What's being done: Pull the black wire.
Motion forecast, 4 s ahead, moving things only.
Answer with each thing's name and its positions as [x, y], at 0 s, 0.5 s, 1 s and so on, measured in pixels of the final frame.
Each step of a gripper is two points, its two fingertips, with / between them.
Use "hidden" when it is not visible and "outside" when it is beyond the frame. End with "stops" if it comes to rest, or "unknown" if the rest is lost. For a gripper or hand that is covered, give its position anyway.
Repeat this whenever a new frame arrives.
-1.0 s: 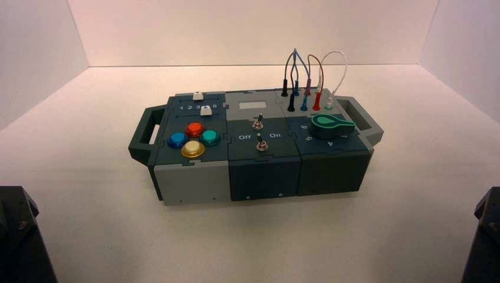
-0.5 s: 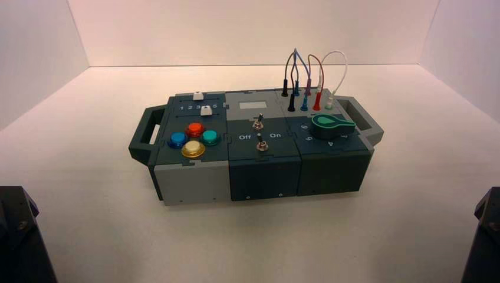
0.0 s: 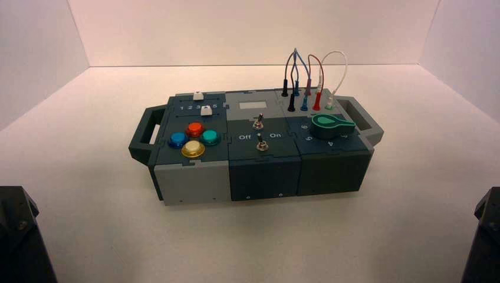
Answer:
robot's left gripper: outside outside [139, 8]/[139, 8] [149, 22]/[149, 22] [149, 22]/[149, 22] [157, 32]/[157, 32] [168, 36]/[168, 36] stops
robot's right gripper: outside outside [370, 34]/[376, 36] [302, 63]/[336, 65] [274, 88]/[314, 86] [279, 92]/[317, 89] [275, 98]/[310, 94] [289, 101]/[298, 100] [291, 79]/[300, 79]

